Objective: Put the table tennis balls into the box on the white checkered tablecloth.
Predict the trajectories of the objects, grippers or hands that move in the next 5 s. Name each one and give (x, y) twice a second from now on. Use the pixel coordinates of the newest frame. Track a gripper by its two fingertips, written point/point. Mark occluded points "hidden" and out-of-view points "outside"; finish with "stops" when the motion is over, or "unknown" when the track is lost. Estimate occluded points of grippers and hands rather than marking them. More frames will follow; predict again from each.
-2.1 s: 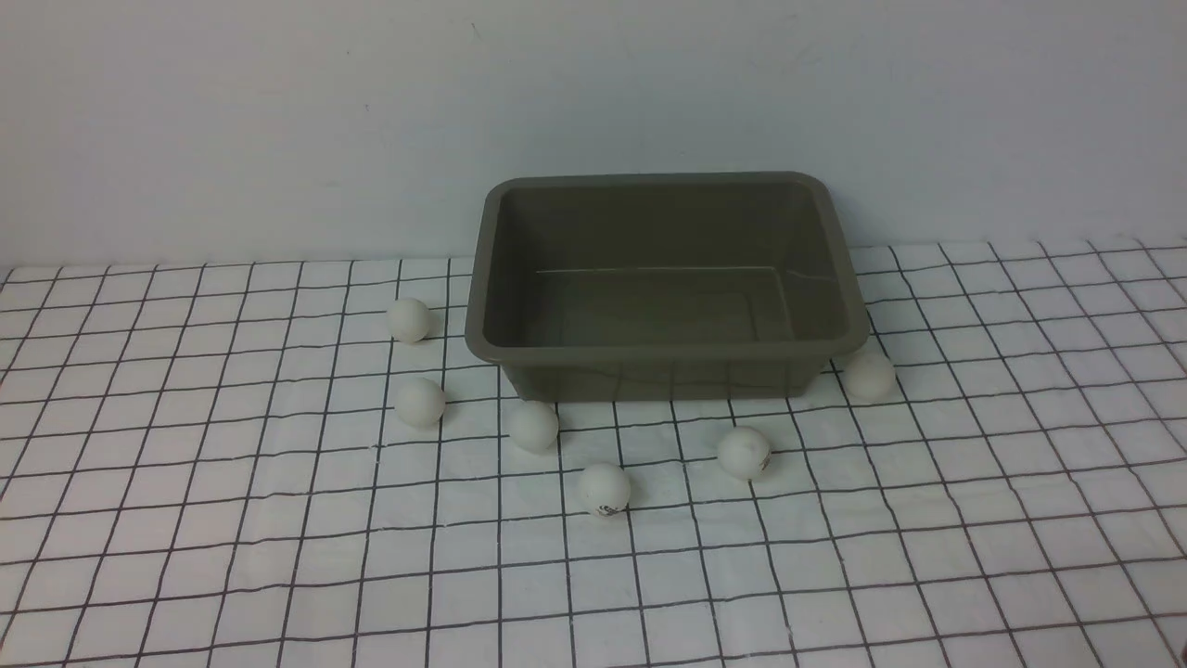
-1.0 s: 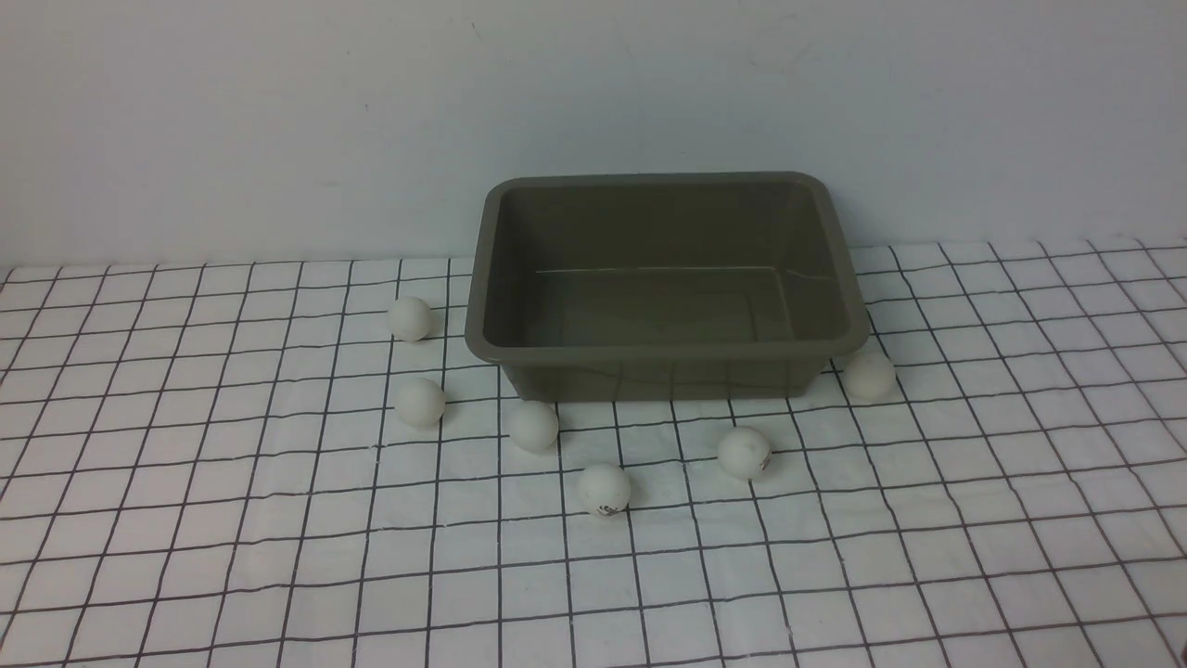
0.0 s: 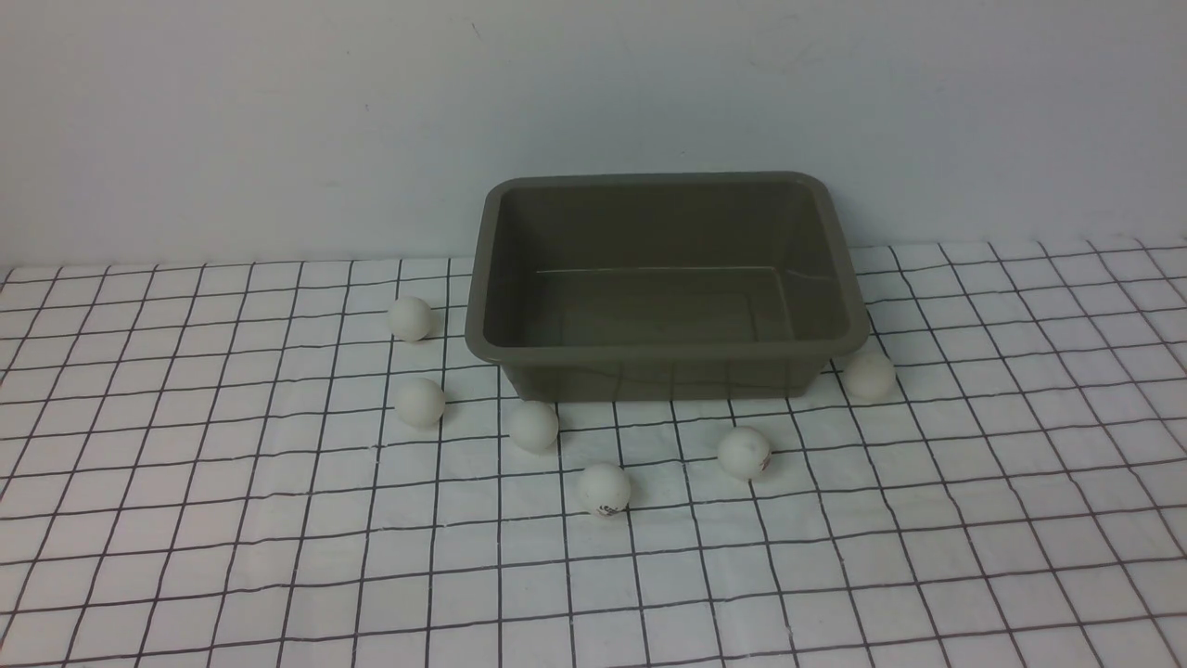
white table tennis ball: (868, 377) (868, 377) (868, 377) (868, 377) (868, 377) (868, 377) (868, 377) (868, 377) (861, 363) (856, 366) (876, 342)
robot's left gripper: outside outside outside/(57, 582) (5, 551)/(99, 563) (51, 546)/(143, 572) (40, 530)/(134, 561) stops
robot's right gripper: outside outside outside outside (1078, 480)/(1131, 445) (943, 363)/(999, 339) (928, 387)/(965, 340) (892, 425)/(922, 379) (853, 380)/(886, 340) (847, 392)/(878, 361) (898, 336)/(898, 336)

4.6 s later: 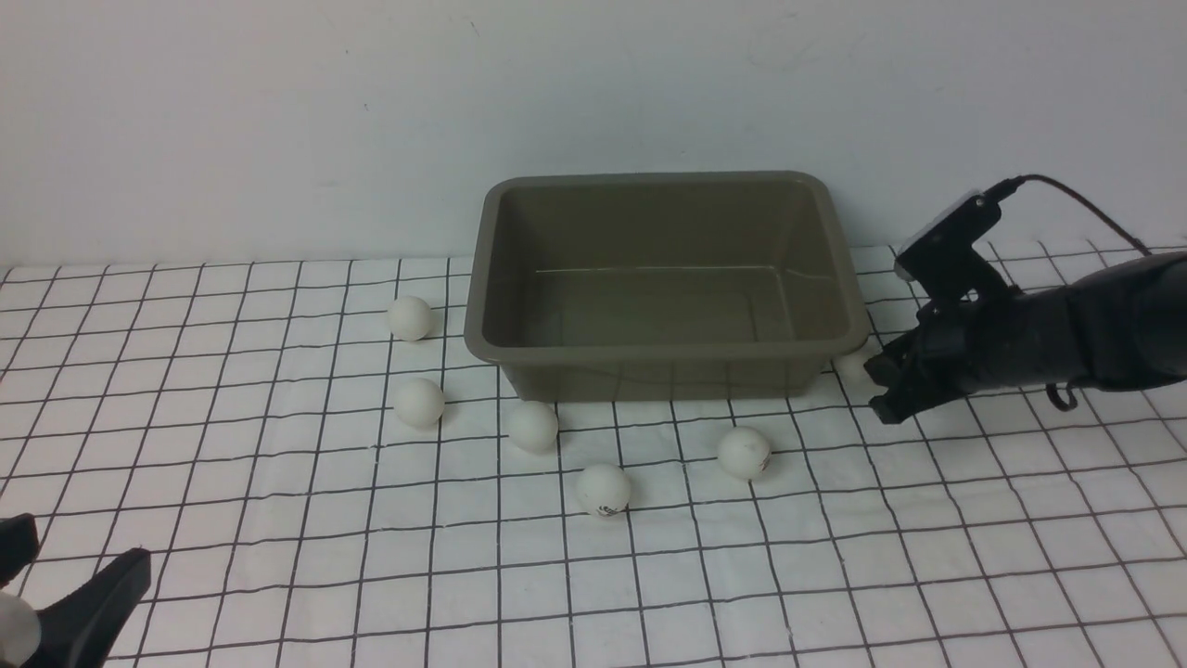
white table tennis ball: (859, 362) (880, 338) (894, 325) (897, 327) (896, 326) (893, 322) (884, 312) (889, 314) (885, 315) hidden hidden
robot's right gripper: (865, 377)/(885, 358) (906, 315)/(906, 315) (937, 238)/(951, 235) (919, 290)/(959, 286) (896, 331)/(933, 328) (880, 326)/(920, 322) (904, 322)/(909, 321) (905, 286)/(922, 282) (877, 321)/(922, 315) (855, 319)/(899, 311) (858, 318)/(892, 312)

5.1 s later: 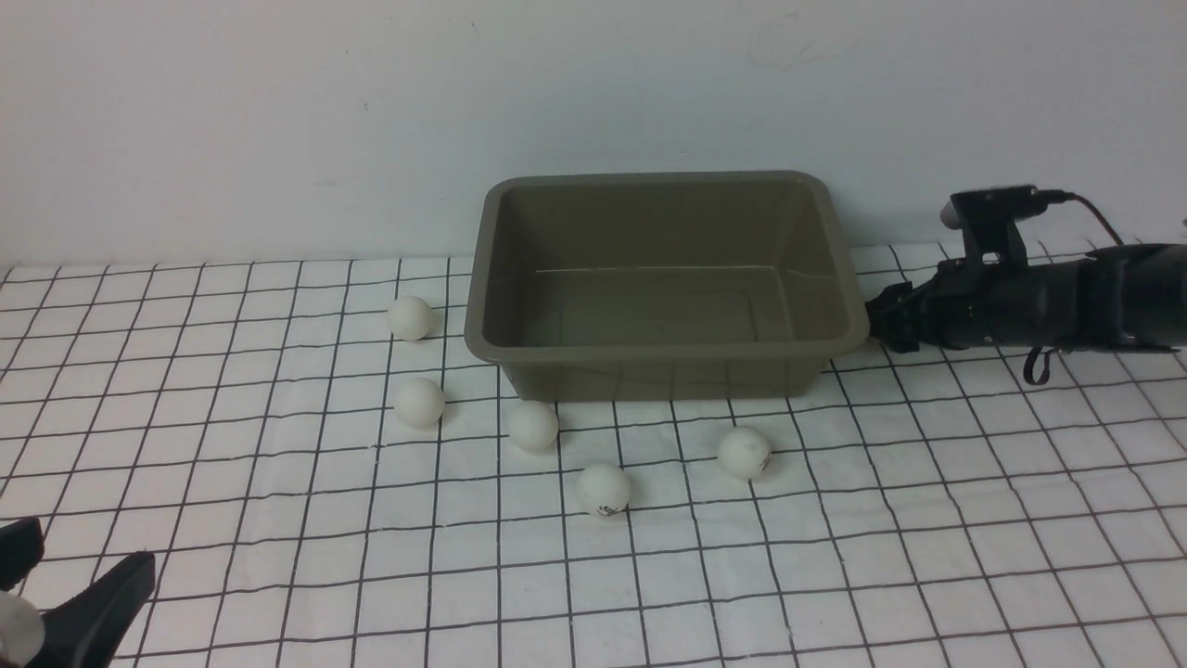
white table tennis ball: hidden hidden (788, 343) (777, 321) (762, 267) (765, 264) (766, 262) (766, 262) (766, 262) (766, 262) hidden
white table tennis ball: (744, 453) (744, 453) (744, 453) (744, 453) (744, 453) (744, 453) (744, 453) hidden hidden (742, 414) (714, 321)
robot's right gripper: (857, 319)/(891, 312) (812, 208)/(842, 200) (775, 247)/(813, 228) (874, 143)/(927, 106) (879, 240)/(938, 212) (750, 460)/(814, 435) (740, 460)/(805, 450) (717, 455)/(780, 444) (708, 471)/(758, 462) (730, 444)/(773, 424) (711, 268)/(751, 252)

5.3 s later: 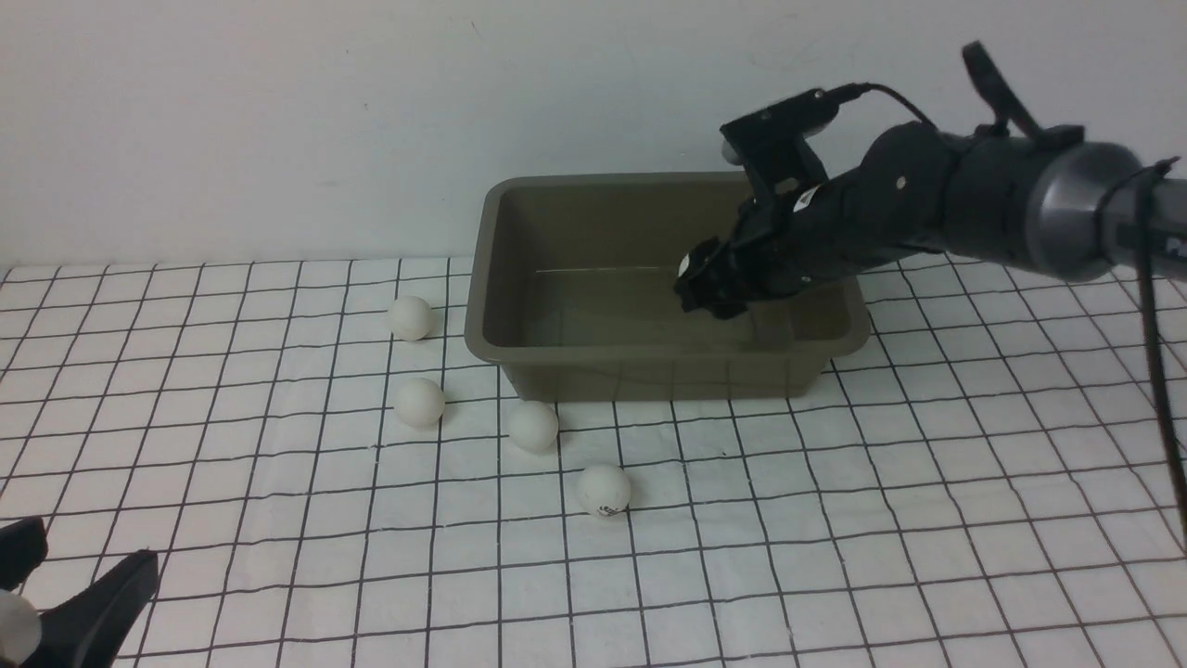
white table tennis ball: (699, 271) (680, 318) (658, 300) (653, 288) (660, 289) (669, 293) (678, 297) stops
robot's left gripper: (54, 536)/(145, 566) (154, 552)/(232, 590) (308, 502)/(361, 553) (340, 436)/(395, 475) (348, 389)/(405, 420) (286, 413)/(341, 443) (529, 437)/(575, 489) (586, 468)/(634, 521) (585, 447)/(634, 497) (587, 454)/(624, 492) (625, 368)/(652, 396)
robot's right gripper: (680, 295)/(730, 270) (759, 128)/(828, 78) (812, 60)/(895, 4) (801, 78)/(882, 28) (807, 72)/(889, 20) (814, 59)/(897, 4) stops

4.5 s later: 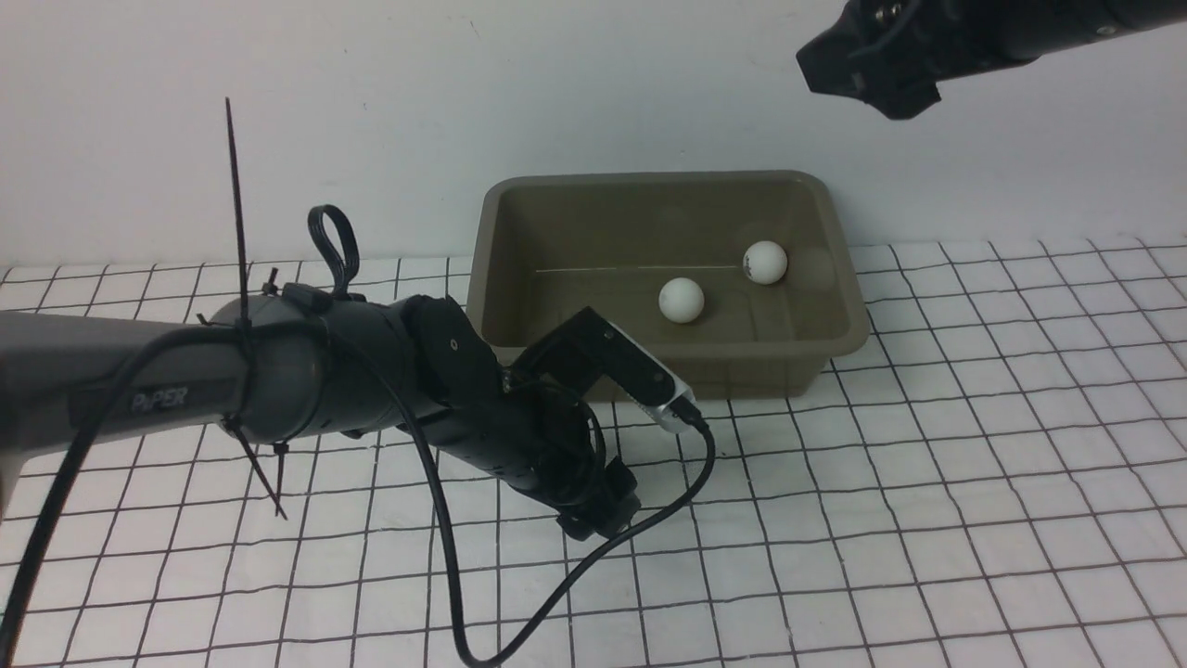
white table tennis ball with logo: hidden hidden hidden hidden (582, 282) (601, 265) (617, 272) stops
robot's left gripper: (590, 454)/(621, 485) (629, 346)/(656, 374) (604, 278)/(630, 317) (626, 207)/(675, 253) (452, 257)/(501, 293) (411, 378)/(462, 408) (388, 463)/(441, 496) (468, 404)/(521, 435) (521, 409)/(588, 443) (533, 420)/(599, 449) (525, 423)/(589, 451)

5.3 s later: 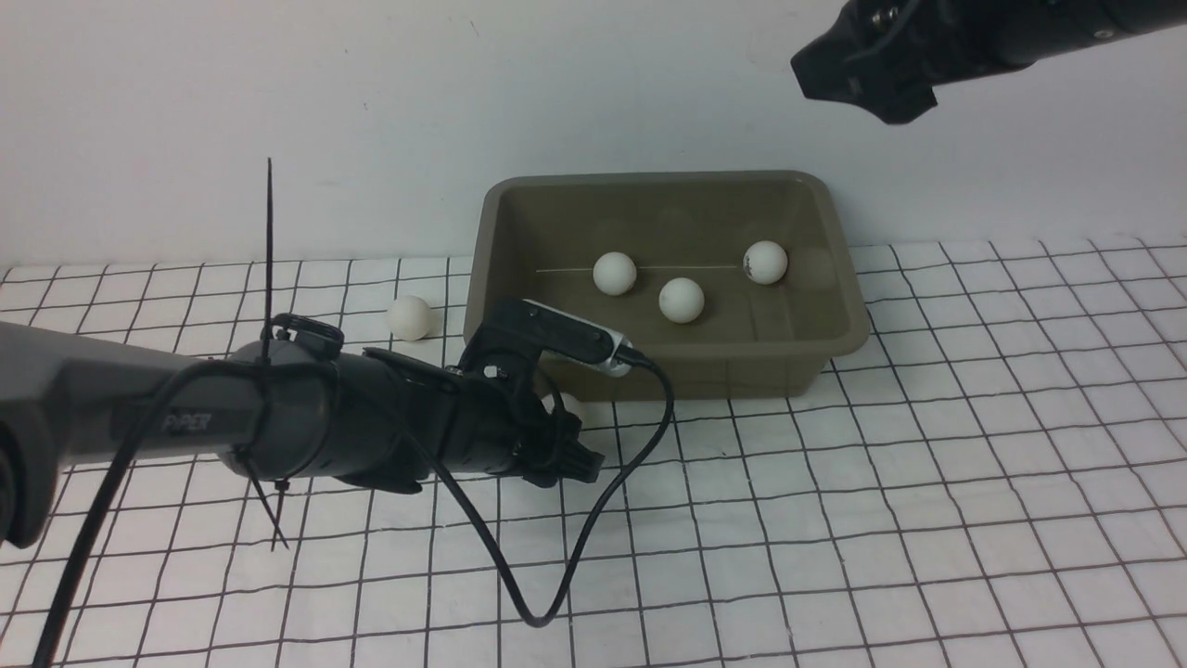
white table tennis ball: (560, 416) hidden hidden hidden hidden hidden (587, 410) (600, 409) (698, 435) (884, 450) (998, 418)
robot's left gripper: (527, 424)/(563, 439) (626, 425)/(626, 425) (657, 413)/(662, 416) (573, 401)/(636, 436) (554, 392)/(613, 421) (557, 405)/(615, 429) (569, 417)/(627, 437) (571, 422)/(609, 435) (589, 422)/(589, 422) (621, 411)/(621, 411) (689, 451)/(689, 451)
robot's right gripper: (810, 71)/(888, 18) (810, 70)/(888, 16) (811, 60)/(891, 5) (821, 59)/(900, 1) (820, 55)/outside (815, 40)/outside (814, 39)/outside (813, 39)/outside (812, 30)/outside (858, 90)/(943, 47) (1065, 265)/(1162, 254)

